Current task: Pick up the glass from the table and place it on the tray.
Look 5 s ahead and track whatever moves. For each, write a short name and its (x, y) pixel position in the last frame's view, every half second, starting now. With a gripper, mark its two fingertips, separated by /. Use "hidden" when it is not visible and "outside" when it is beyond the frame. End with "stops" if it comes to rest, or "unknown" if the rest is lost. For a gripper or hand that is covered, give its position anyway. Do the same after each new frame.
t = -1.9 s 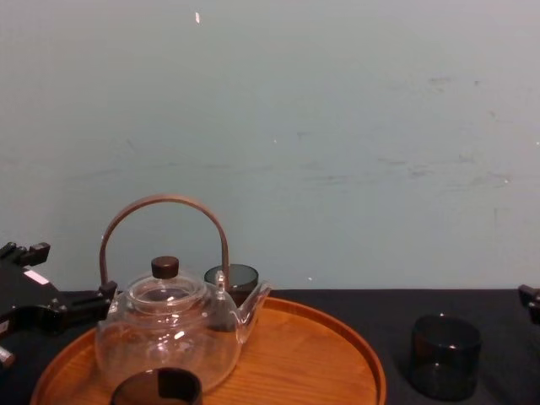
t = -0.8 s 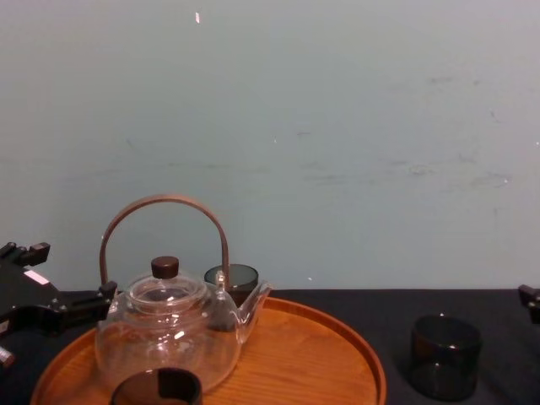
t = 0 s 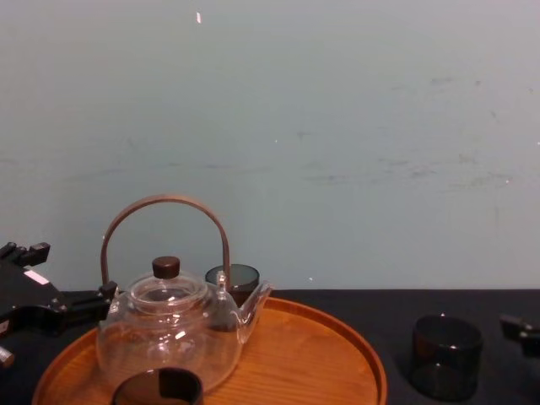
dark smoked glass: (445, 357) (445, 357) (445, 357) (445, 357) (442, 355) (439, 353) (434, 348) (412, 333) (381, 313) (354, 307) (338, 320)
right gripper: (504, 326)/(538, 283) (467, 364)/(517, 316) (461, 364)/(509, 319) (451, 362)/(497, 321) (422, 358)/(469, 319) (407, 354)/(451, 318) (401, 347)/(442, 313) (381, 331)/(421, 297) (350, 311)/(390, 277) (323, 305)/(361, 270) (308, 320)/(343, 282)

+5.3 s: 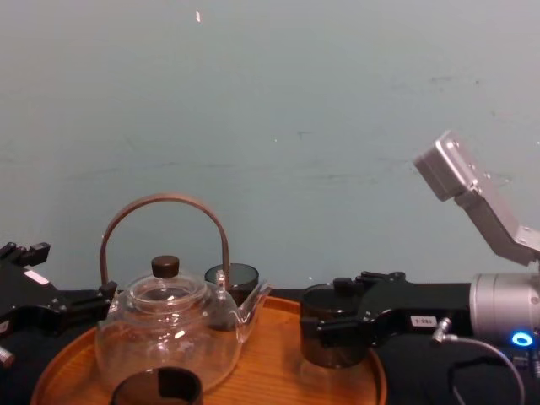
dark smoked glass: (333, 326) (331, 327) (336, 348) stops
right gripper: (304, 327)/(337, 287) (300, 329)/(332, 289) (300, 330)/(334, 289) (306, 338)/(340, 295) (326, 332)/(361, 287) (353, 337)/(388, 287) (382, 356)/(415, 300) (410, 375)/(442, 314) (438, 403)/(471, 348) (453, 403)/(486, 386) (464, 403)/(497, 401)

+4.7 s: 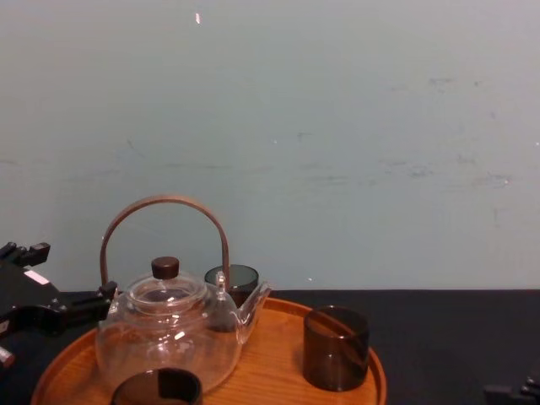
dark smoked glass: hidden hidden hidden hidden (458, 403) (447, 396) (432, 385) (418, 374) (383, 342) (336, 336) (305, 342)
right gripper: (455, 403)/(488, 398) (471, 403)/(504, 402) outside outside outside outside outside (381, 393)/(414, 348) (348, 361)/(383, 320) (302, 352)/(338, 312) (270, 360)/(310, 318)

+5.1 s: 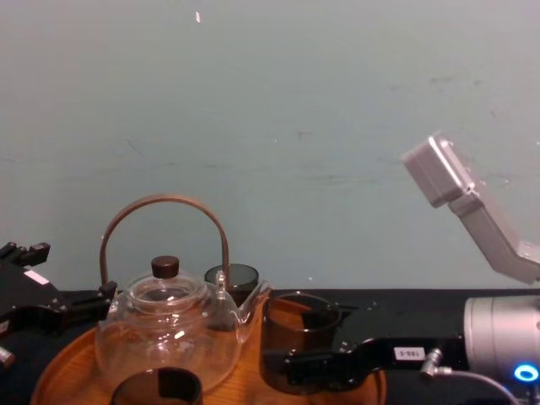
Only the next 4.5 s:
dark smoked glass: (300, 343) (286, 355) (276, 366) (274, 379) (273, 389) stops
right gripper: (265, 362)/(305, 320) (251, 375)/(291, 331) (240, 387)/(281, 341) (239, 392)/(281, 346) (243, 398)/(286, 353) (262, 403)/(305, 370) (300, 403)/(344, 365) (387, 375)/(435, 330) (475, 342)/(517, 299) (500, 335)/(538, 293)

